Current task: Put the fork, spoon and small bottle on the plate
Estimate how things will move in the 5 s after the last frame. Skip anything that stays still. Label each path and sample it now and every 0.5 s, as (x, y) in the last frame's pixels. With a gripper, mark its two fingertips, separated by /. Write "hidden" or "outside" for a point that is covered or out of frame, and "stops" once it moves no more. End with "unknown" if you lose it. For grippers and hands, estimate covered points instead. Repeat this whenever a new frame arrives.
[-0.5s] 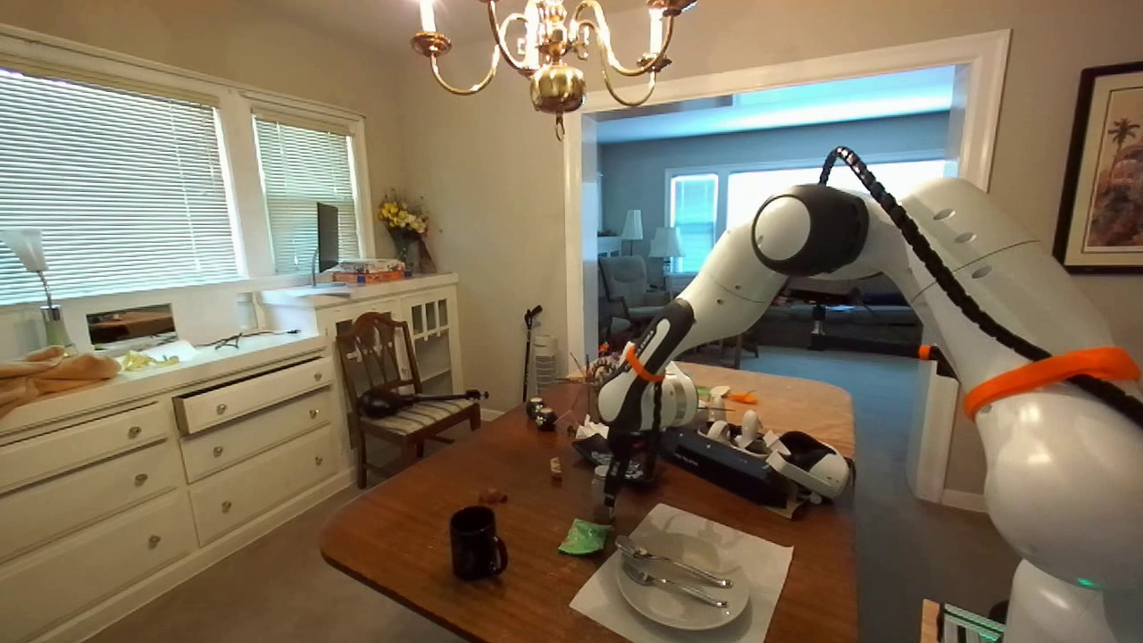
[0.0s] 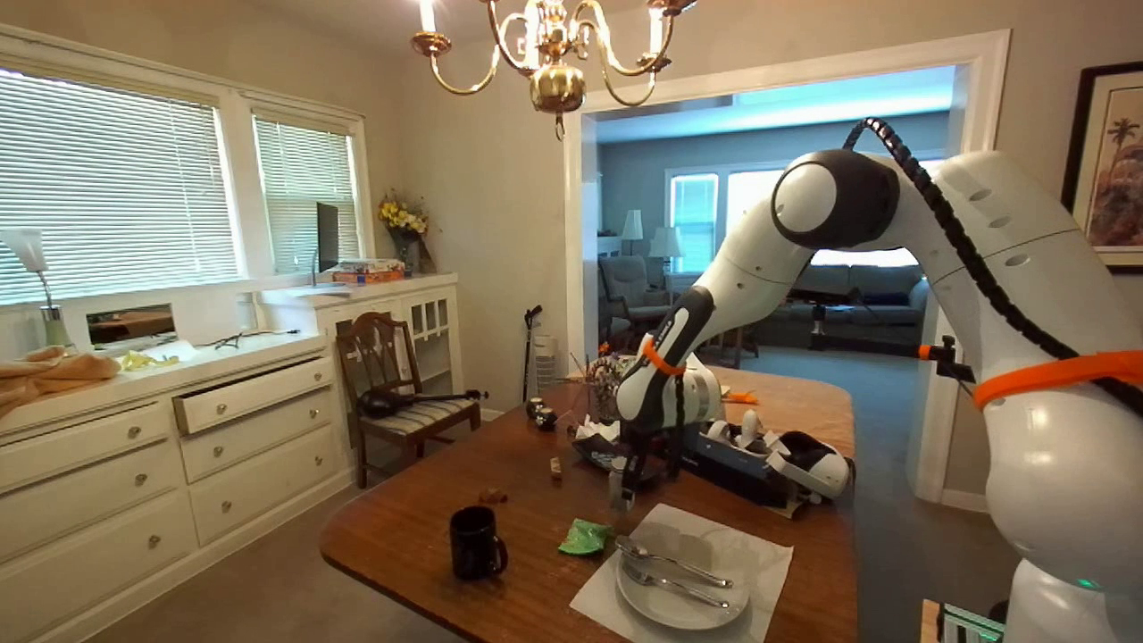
small glass bottle: (620, 486) (645, 487) (669, 489) (687, 492) (693, 507) (700, 519) (689, 526) (676, 529) (667, 535) stops
gripper: (632, 485)/(627, 498) (652, 478)/(647, 491) (685, 489)/(681, 502) (702, 492)/(699, 504) (706, 507)/(705, 519) (712, 516)/(715, 530) (698, 524)/(702, 540) (684, 526)/(689, 543) (670, 530)/(677, 549) (668, 525)/(681, 560) (674, 501)/(682, 538)

